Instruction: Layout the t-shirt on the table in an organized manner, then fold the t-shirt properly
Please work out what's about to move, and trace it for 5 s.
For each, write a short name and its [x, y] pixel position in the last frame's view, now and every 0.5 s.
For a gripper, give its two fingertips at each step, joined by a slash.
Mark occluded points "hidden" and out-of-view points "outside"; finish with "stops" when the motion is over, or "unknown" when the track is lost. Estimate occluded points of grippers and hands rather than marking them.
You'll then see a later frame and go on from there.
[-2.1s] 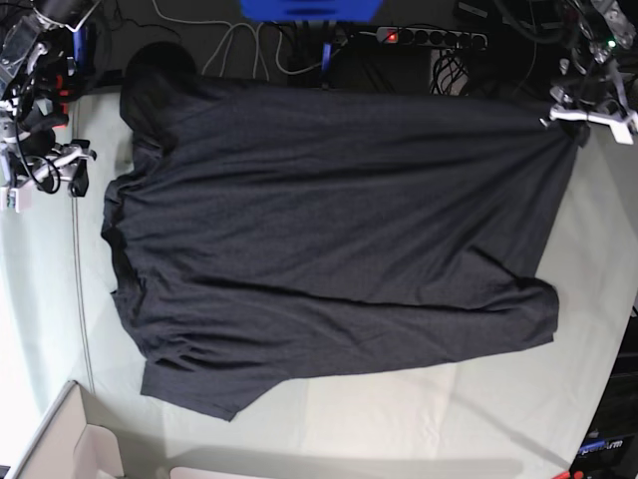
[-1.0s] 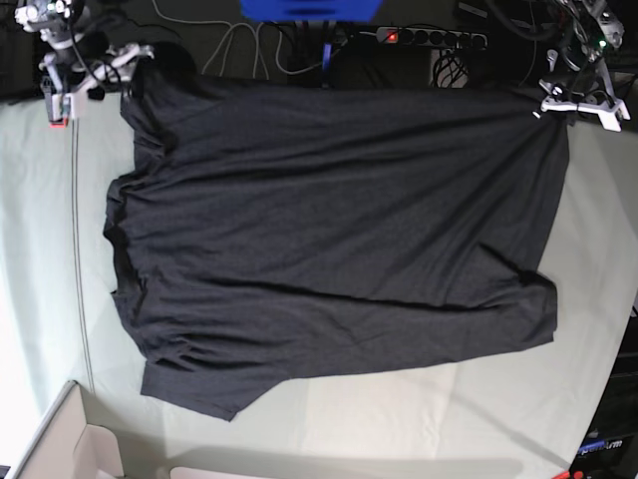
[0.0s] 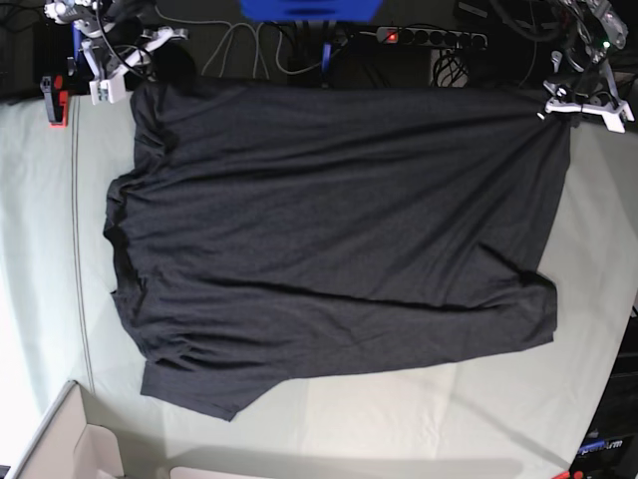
dark grey t-shirt: [325, 233] [325, 245] [327, 235] [329, 227] [331, 233] [329, 248] [327, 258] [326, 265] stops
robot's left gripper: [563, 122]/[561, 123] [589, 158]/[588, 159] [598, 145]/[596, 146] [597, 133]/[596, 134] [610, 141]/[608, 142] [601, 159]/[599, 160] [600, 202]/[599, 204] [583, 222]/[582, 223] [577, 219]/[575, 220] [589, 182]/[568, 197] [602, 232]/[578, 250]
robot's right gripper: [159, 79]/[156, 79] [95, 127]/[92, 127] [97, 101]/[93, 101] [92, 92]/[88, 92] [92, 113]/[88, 113] [87, 143]/[83, 143] [104, 180]/[100, 180] [117, 191]/[114, 191] [133, 211]/[129, 211] [120, 204]/[89, 204] [112, 191]/[80, 190]

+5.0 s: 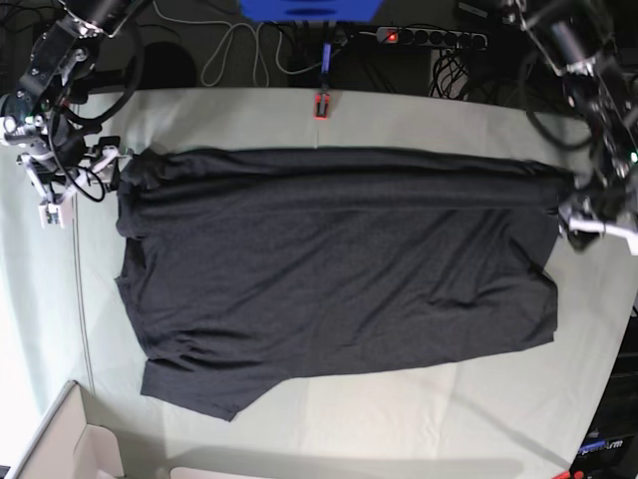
robot's left gripper: [602, 232]/[578, 250] [596, 173]/[570, 189] [573, 186]/[550, 204] [583, 196]/[559, 214] [564, 244]/[542, 265] [602, 284]/[577, 304] [595, 164]/[577, 178] [589, 181]/[571, 195] [582, 193]/[564, 207] [566, 208]/[559, 213] [563, 210]/[562, 211]
robot's right gripper: [112, 191]/[80, 190] [112, 177]/[80, 176] [112, 178]/[80, 178] [108, 179]/[77, 179] [108, 179]/[76, 178] [108, 174]/[77, 174] [109, 175]/[78, 175] [110, 174]/[78, 174] [110, 176]/[78, 175] [110, 175]/[78, 174] [143, 163]/[110, 167]

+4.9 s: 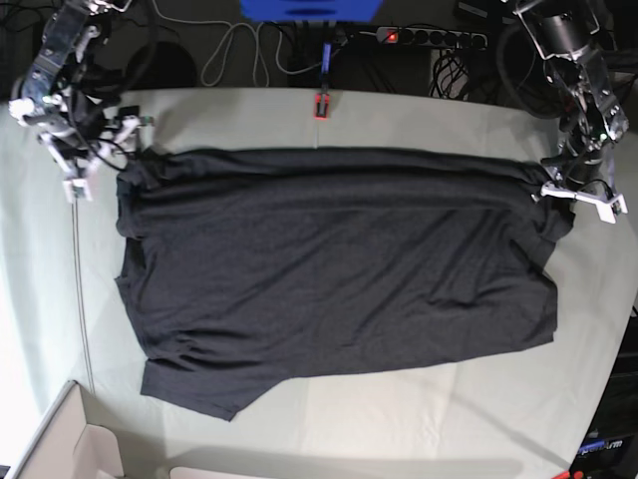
dark grey t-shirt: [326, 265] [326, 265] [326, 265] [325, 264] [323, 257] [325, 240] [327, 222] [327, 216] [328, 211] stops
robot's left gripper: [563, 210]/[562, 211] [563, 210]/[562, 211] [563, 210]/[562, 211] [602, 210]/[601, 210] [603, 200]/[602, 201] [596, 156]/[595, 157] [604, 129]/[603, 129] [608, 137]/[608, 137] [592, 121]/[591, 122] [606, 118]/[588, 135] outside/[632, 214]
robot's right gripper: [134, 160]/[102, 162] [150, 176]/[117, 180] [146, 167]/[143, 167] [103, 189]/[100, 190] [98, 167]/[94, 167] [109, 126]/[107, 126] [106, 110]/[103, 110] [115, 91]/[112, 92] [118, 87]/[115, 87] [107, 86]/[79, 91] [74, 169]/[46, 170]

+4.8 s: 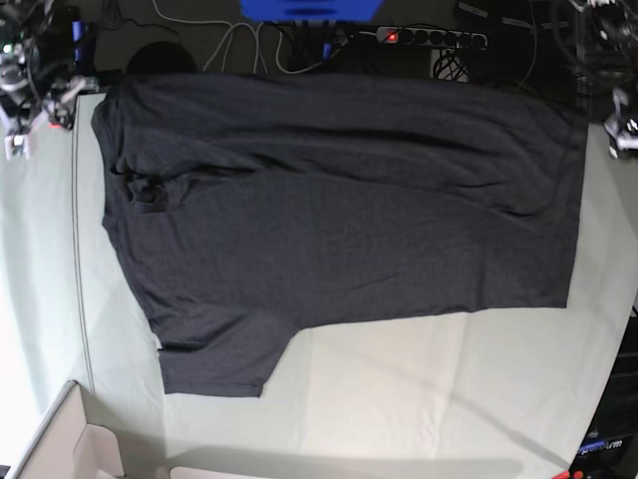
robot's left gripper: [636, 143]/[621, 163] [632, 287]/[599, 312] [584, 296]/[549, 318] [578, 279]/[542, 297] [577, 277]/[540, 296] [576, 278]/[540, 296] [576, 278]/[540, 296] [559, 286]/[558, 287] [563, 288]/[561, 289] [571, 303]/[569, 304] [582, 299]/[569, 304]
robot's right gripper: [69, 123]/[42, 123] [118, 237]/[90, 243] [141, 279]/[114, 283] [170, 330]/[146, 330] [158, 341]/[135, 338] [158, 309]/[134, 308] [154, 308]/[153, 308] [154, 308]/[153, 308] [154, 308]/[153, 308] [159, 309]/[157, 309] [159, 309]/[158, 309]

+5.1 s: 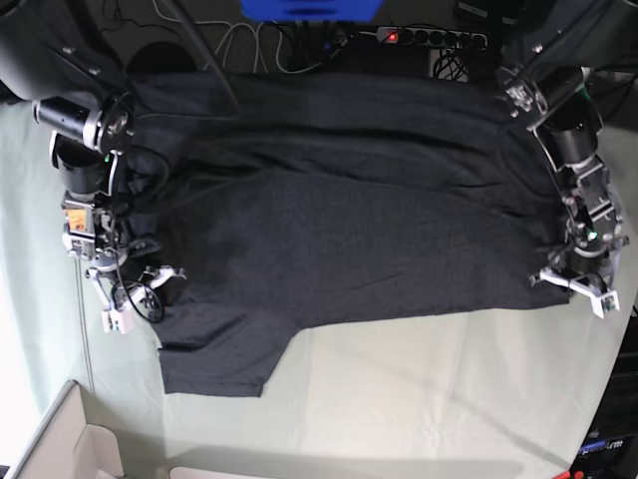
dark grey t-shirt: [328, 209] [328, 209] [328, 209] [328, 209] [328, 209] [328, 208] [327, 204] [324, 192] [320, 174] [315, 157] [318, 149]
robot's left gripper: [581, 295]/[569, 300] [589, 291]/[562, 302] [573, 275]/[550, 286] [566, 277]/[556, 281] [573, 291]/[572, 292] [575, 291]/[574, 291] [580, 294]/[579, 295] [588, 291]/[587, 292] [594, 248]/[593, 249] [592, 194]/[592, 195] [609, 192]/[608, 192]
robot's right gripper: [159, 310]/[158, 310] [159, 310]/[158, 310] [160, 310]/[158, 309] [160, 309]/[158, 309] [160, 309]/[158, 309] [162, 310]/[161, 310] [133, 306]/[132, 306] [105, 289]/[104, 289] [101, 232]/[99, 232] [108, 171]/[107, 171] [106, 155]/[105, 155]

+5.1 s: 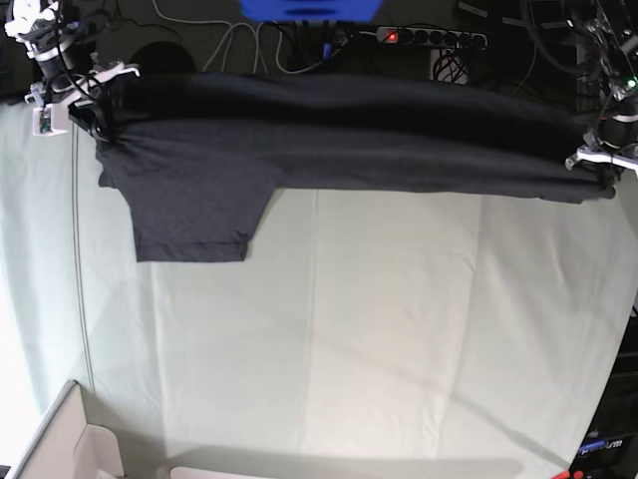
dark grey t-shirt: [319, 147] [317, 145] [317, 144] [317, 144] [317, 144] [317, 144] [320, 142] [324, 139] [331, 135] stops
robot's left gripper: [608, 190]/[607, 191] [592, 161]/[591, 162] [593, 163]/[577, 171] [588, 156]/[572, 164] [594, 152]/[563, 167] stops
robot's right gripper: [107, 144]/[106, 144] [114, 126]/[112, 126] [131, 116]/[114, 120] [95, 156]/[68, 160] [150, 255]/[123, 260] [159, 244]/[136, 247] [150, 227]/[148, 227] [143, 197]/[141, 198] [132, 138]/[130, 138] [115, 124]/[114, 125] [124, 125]/[123, 125]

